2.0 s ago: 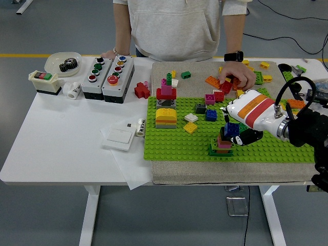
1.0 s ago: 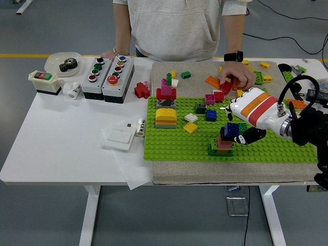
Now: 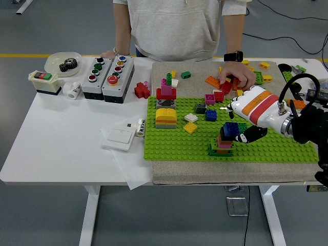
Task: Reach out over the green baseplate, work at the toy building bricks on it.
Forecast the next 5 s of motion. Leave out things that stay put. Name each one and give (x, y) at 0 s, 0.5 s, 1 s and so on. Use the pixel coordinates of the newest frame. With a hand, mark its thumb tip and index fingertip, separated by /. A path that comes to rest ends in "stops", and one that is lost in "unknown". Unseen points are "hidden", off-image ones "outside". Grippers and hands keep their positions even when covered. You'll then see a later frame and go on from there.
white and black robot hand: (233, 138)/(232, 119) (230, 139)/(228, 118) (228, 138)/(226, 117) (228, 137)/(226, 116) (228, 136)/(225, 115) (226, 137)/(223, 116) (222, 131)/(222, 107) (223, 124)/(223, 109) (228, 123)/(226, 115) (231, 130)/(229, 123) (231, 136)/(228, 128)

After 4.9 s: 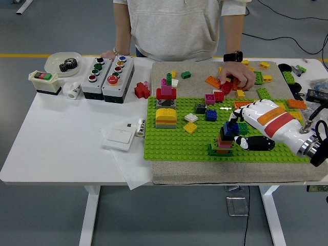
white and black robot hand: (232, 135)/(229, 127) (228, 137)/(226, 129) (227, 138)/(225, 130) (227, 139)/(227, 130) (228, 140)/(228, 131) (227, 140)/(227, 130) (233, 105)/(234, 98) (253, 100)/(251, 85) (263, 114)/(254, 87) (259, 127)/(246, 100) (257, 130)/(247, 104)
human hand on the left: (113, 59)/(101, 58) (113, 59)/(101, 58) (113, 59)/(101, 58) (113, 58)/(102, 56) (97, 34)/(90, 29) (27, 16)/(18, 17) outside outside outside outside outside
human hand on the right: (221, 84)/(238, 87) (221, 84)/(238, 87) (221, 84)/(238, 87) (235, 70)/(242, 83) (203, 34)/(202, 39) (107, 40)/(111, 43) outside outside outside outside outside

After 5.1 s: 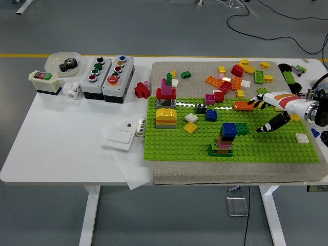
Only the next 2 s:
white and black robot hand: (256, 131)/(248, 104) (247, 134)/(241, 108) (240, 135)/(236, 112) (237, 137)/(234, 117) (236, 137)/(235, 121)

